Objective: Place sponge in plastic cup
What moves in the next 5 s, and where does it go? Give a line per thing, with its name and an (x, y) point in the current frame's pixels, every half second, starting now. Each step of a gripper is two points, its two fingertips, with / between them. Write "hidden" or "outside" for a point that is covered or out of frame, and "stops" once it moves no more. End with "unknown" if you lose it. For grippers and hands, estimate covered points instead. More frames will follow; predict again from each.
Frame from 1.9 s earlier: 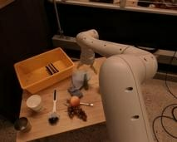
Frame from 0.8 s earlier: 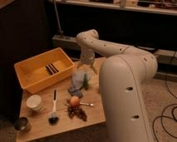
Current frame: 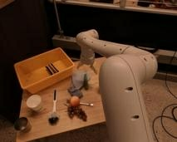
blue sponge: (76, 92) (76, 92) (76, 92) (76, 92) (76, 92) (76, 92) (76, 92) (76, 93) (77, 94) (76, 91) (74, 84)
gray cloth: (80, 79) (80, 79) (80, 79) (80, 79) (80, 79) (80, 79) (80, 79) (80, 80) (80, 82) (79, 81) (76, 80)
green cucumber: (86, 82) (86, 82) (86, 82) (86, 82) (86, 82) (86, 82) (86, 82) (88, 82) (90, 82) (93, 81) (96, 81)
round orange fruit: (74, 101) (74, 101) (74, 101) (74, 101) (74, 101) (74, 101) (74, 101) (77, 102) (81, 102) (88, 109) (99, 119)
robot's right gripper: (79, 70)/(95, 74) (76, 73)/(93, 76) (69, 82)/(87, 80) (68, 83)/(86, 80) (64, 88)/(81, 84) (64, 93)/(80, 89) (65, 96)/(81, 92) (67, 97)/(82, 94) (73, 96)/(79, 95) (74, 95)/(77, 95) (72, 87)/(76, 87)

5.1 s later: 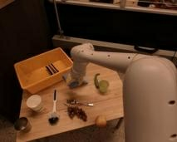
blue sponge: (74, 83) (83, 82) (92, 81) (98, 79) (92, 77) (101, 82) (113, 89) (114, 92) (106, 87) (100, 83) (101, 83)
gray cloth: (75, 79) (80, 82) (85, 84) (90, 86) (91, 86) (91, 87) (91, 87) (91, 87) (88, 86) (86, 85) (86, 85)
robot's right gripper: (73, 85)/(76, 85) (81, 77)/(85, 77) (95, 82)/(99, 82) (96, 80)/(100, 81) (89, 78)/(93, 78) (99, 84)/(103, 84) (113, 92)/(116, 93) (113, 95)/(116, 96) (105, 90)/(109, 91) (95, 83)/(98, 84) (93, 81)/(96, 82)

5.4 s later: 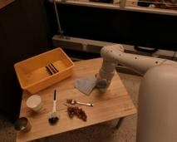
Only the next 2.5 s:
blue sponge: (101, 83) (103, 86) stops
robot's right gripper: (101, 86)/(104, 86) (102, 88)/(106, 89) (104, 89)/(107, 90) (101, 87)/(109, 90) (96, 86)/(113, 90) (96, 84)/(113, 90)

